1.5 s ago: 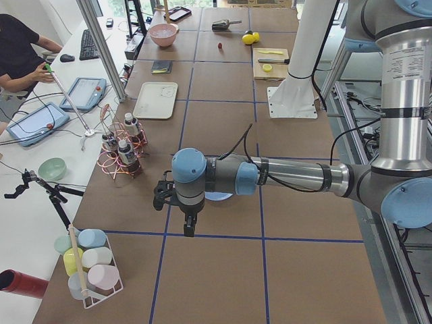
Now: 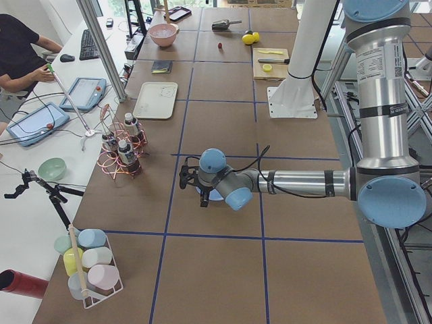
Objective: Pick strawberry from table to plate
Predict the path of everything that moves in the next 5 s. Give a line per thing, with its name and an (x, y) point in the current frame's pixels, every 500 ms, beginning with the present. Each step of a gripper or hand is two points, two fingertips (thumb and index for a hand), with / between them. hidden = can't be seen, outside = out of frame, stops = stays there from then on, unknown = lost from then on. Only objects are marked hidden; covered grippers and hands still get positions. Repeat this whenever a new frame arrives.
blue plate: (217, 184) (217, 184) (217, 184) (217, 183) (217, 178) (218, 173) (206, 152) (194, 123) (204, 98) (214, 96) (223, 97)
human hand on the left: (47, 65)/(54, 74) (48, 66)/(54, 75) (49, 67)/(54, 75) (49, 67)/(54, 75) (46, 67)/(52, 76) (43, 67)/(49, 77) (40, 67)/(48, 76) (37, 65)/(47, 75) (35, 62)/(47, 71) (37, 64)/(48, 72) (41, 66)/(50, 74)
robot's left gripper: (203, 202)/(205, 183) (209, 204)/(209, 187) (209, 206)/(210, 191) (211, 206)/(211, 193) (212, 201)/(212, 197) (213, 195)/(213, 193) (211, 174)/(211, 173) (191, 134)/(191, 133) (208, 107)/(207, 107) (224, 108)/(224, 108) (226, 110)/(225, 109)

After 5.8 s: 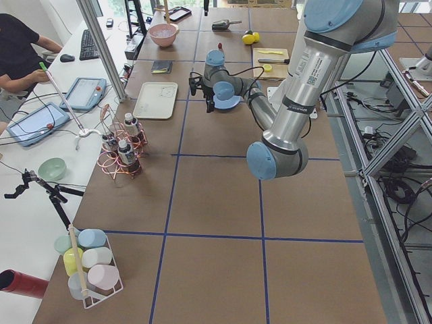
red strawberry: (220, 46) (220, 46) (220, 46) (220, 46) (220, 46) (220, 46) (220, 46) (220, 45) (219, 54) (219, 68) (218, 81)
robot's left gripper: (208, 113)/(206, 99) (191, 111)/(190, 98) (184, 117)/(185, 103) (183, 118)/(185, 104) (183, 118)/(184, 104) (183, 118)/(184, 104) (183, 118)/(184, 104) (182, 118)/(184, 104) (174, 125)/(178, 112) (164, 154)/(172, 140) (162, 186)/(173, 169)
robot's right gripper: (206, 16)/(207, 12) (213, 33)/(214, 27) (218, 43)/(217, 36) (218, 47)/(217, 41) (218, 48)/(217, 42) (218, 48)/(218, 44) (219, 48)/(219, 46) (219, 48)/(218, 46) (215, 47)/(215, 45) (212, 57)/(212, 54) (216, 82)/(216, 79)

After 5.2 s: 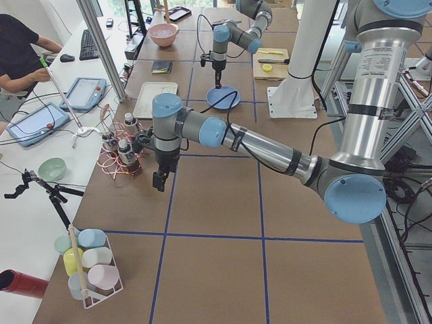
red strawberry: (218, 86) (220, 96) stops
robot's left gripper: (162, 191)/(173, 173) (161, 195)/(172, 177) (161, 195)/(171, 177) (160, 194)/(171, 177) (159, 194)/(170, 176) (159, 194)/(170, 176) (162, 195)/(172, 176) (166, 223)/(176, 201) (177, 241)/(184, 217) (181, 244)/(187, 219) (181, 244)/(188, 219)
robot's right gripper: (218, 90)/(218, 86) (220, 99)/(220, 95) (220, 100)/(220, 97) (221, 101)/(221, 95) (216, 83)/(217, 74) (208, 44)/(208, 36) (206, 18)/(204, 12) (211, 6)/(208, 1) (217, 7)/(215, 2) stops

